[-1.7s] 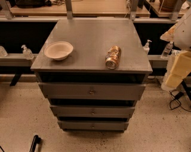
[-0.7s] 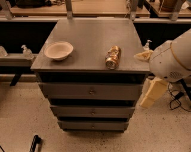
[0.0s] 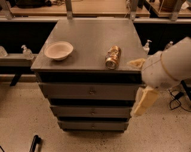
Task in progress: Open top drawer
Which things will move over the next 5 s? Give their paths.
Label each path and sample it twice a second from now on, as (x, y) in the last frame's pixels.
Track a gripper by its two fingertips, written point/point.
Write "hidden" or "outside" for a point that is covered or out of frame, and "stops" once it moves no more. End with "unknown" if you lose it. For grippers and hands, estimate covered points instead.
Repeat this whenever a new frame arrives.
robot gripper: (127, 63)/(133, 116) (120, 75)/(126, 123) (117, 79)/(124, 125) (115, 80)/(123, 125) (111, 83)/(120, 123) (108, 85)/(116, 122) (107, 86)/(116, 120) (107, 85)/(116, 118) (108, 84)/(116, 118) (108, 82)/(116, 116) (106, 80)/(115, 114)

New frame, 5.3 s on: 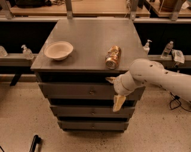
gray top drawer: (92, 89) (92, 89) (92, 89) (92, 89) (92, 90) (92, 92) (92, 94) (92, 95) (91, 97) stops
robot gripper: (106, 78)/(114, 111) (105, 79)/(114, 110) (105, 80)/(113, 109) (105, 82)/(111, 108) (105, 83)/(110, 107) (106, 87)/(113, 115) (107, 91)/(115, 122) (106, 96)/(116, 127) (105, 101)/(117, 131) (103, 103)/(116, 132) (101, 101)/(112, 127)

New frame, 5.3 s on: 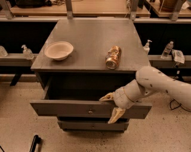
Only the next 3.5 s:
gray top drawer: (91, 98) (91, 98) (91, 99) (91, 101) (90, 105) (90, 107) stops
robot gripper: (99, 100)/(109, 123) (99, 101)/(109, 125) (99, 102)/(109, 128) (99, 106)/(110, 133) (100, 115)/(113, 141) (100, 117)/(113, 143) (100, 110)/(113, 135) (100, 101)/(112, 127)

